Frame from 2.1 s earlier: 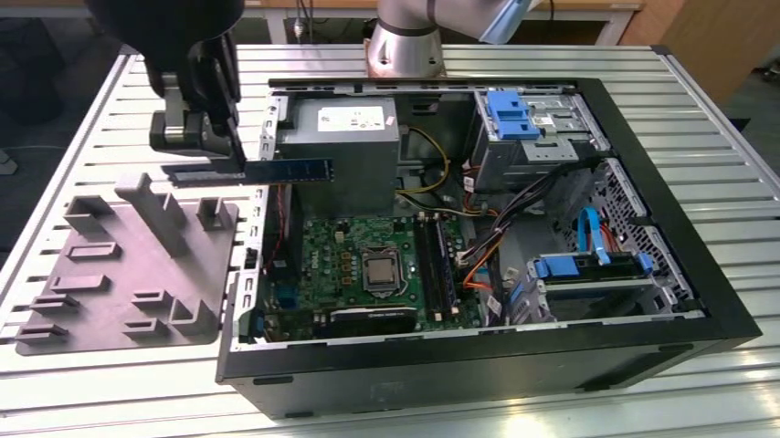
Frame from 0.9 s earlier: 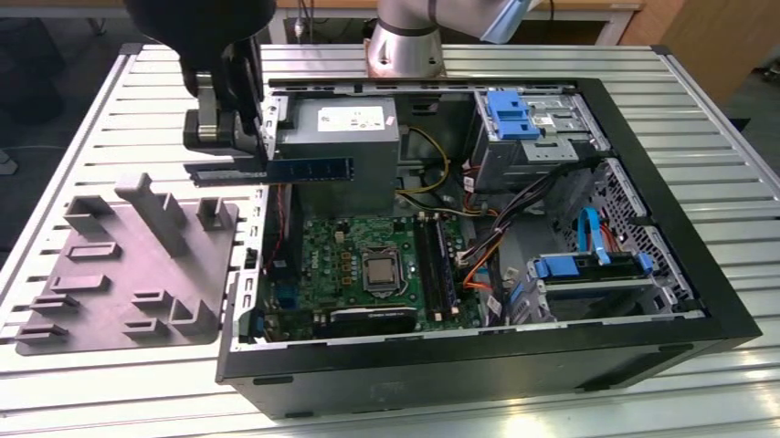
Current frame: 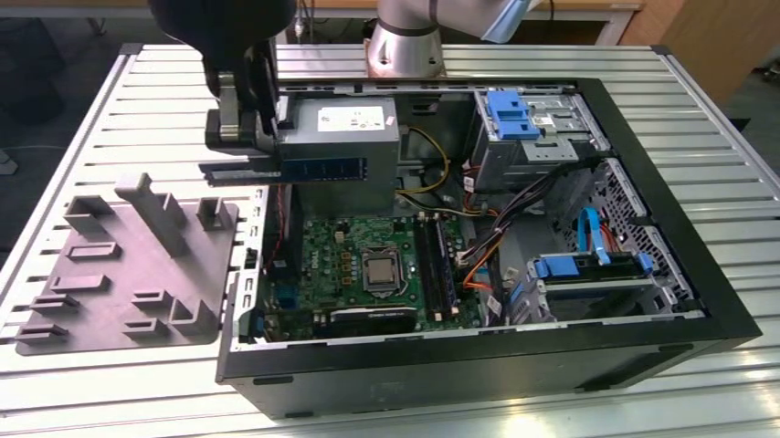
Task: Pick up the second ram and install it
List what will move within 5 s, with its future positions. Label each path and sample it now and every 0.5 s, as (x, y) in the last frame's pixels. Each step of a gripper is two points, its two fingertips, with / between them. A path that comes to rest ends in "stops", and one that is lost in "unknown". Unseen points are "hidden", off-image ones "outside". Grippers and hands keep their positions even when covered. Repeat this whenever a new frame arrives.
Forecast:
blue RAM stick: (284, 172) (292, 172) (300, 172) (305, 172) (311, 172) (316, 172) (323, 171) (328, 170) (331, 170) (335, 170) (339, 170)
gripper: (268, 173)/(267, 175) (276, 173)/(276, 174) (284, 173)/(284, 174) (291, 173)/(291, 174) (297, 172)/(297, 174) (302, 172)/(302, 174) (308, 172)/(308, 173) (314, 172)/(314, 173) (317, 172)/(317, 173) (321, 172)/(321, 173) (325, 172)/(325, 173)

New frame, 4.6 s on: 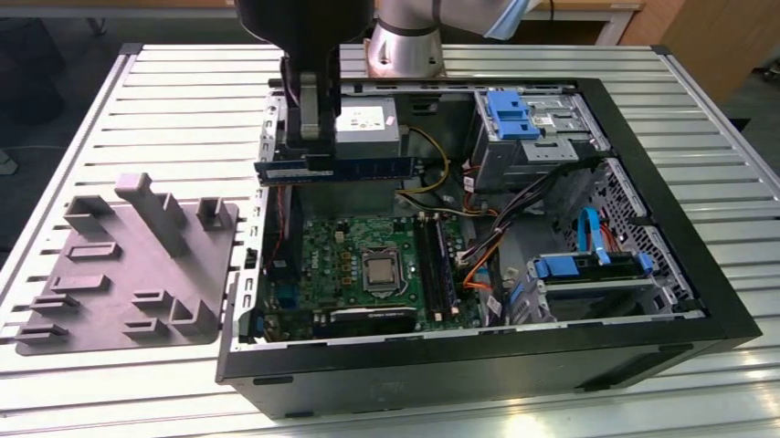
blue RAM stick: (335, 170) (340, 170) (344, 170) (349, 170) (352, 170) (353, 170) (354, 171) (357, 172) (360, 173) (364, 174) (368, 175)
gripper: (321, 172)/(321, 173) (325, 172)/(325, 173) (330, 171)/(330, 173) (335, 171)/(335, 173) (339, 171)/(339, 172) (341, 171)/(341, 172) (341, 171)/(341, 173) (344, 173)/(344, 174) (347, 174)/(347, 176) (351, 176)/(351, 177) (355, 177)/(355, 178)

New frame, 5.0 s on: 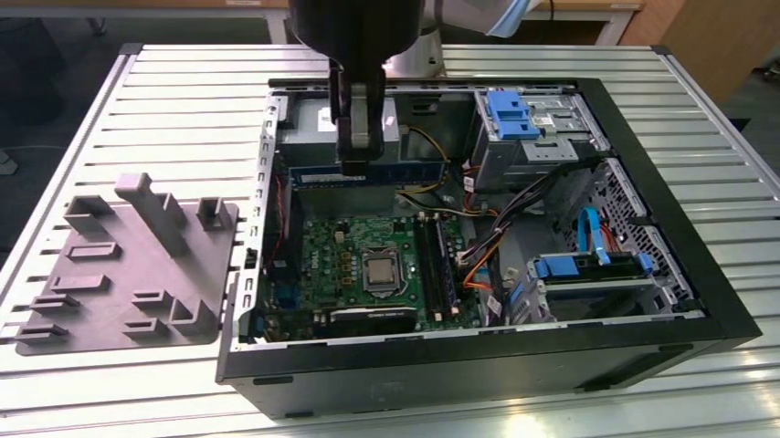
blue RAM stick: (368, 175) (372, 176) (374, 176) (377, 176) (379, 178) (381, 180) (383, 183) (384, 184) stops
gripper: (355, 177)/(355, 178) (359, 177)/(359, 178) (363, 178)/(363, 179) (366, 178)/(366, 179) (368, 179)/(368, 180) (369, 182)/(369, 183) (370, 183)/(370, 185) (371, 185)/(371, 186) stops

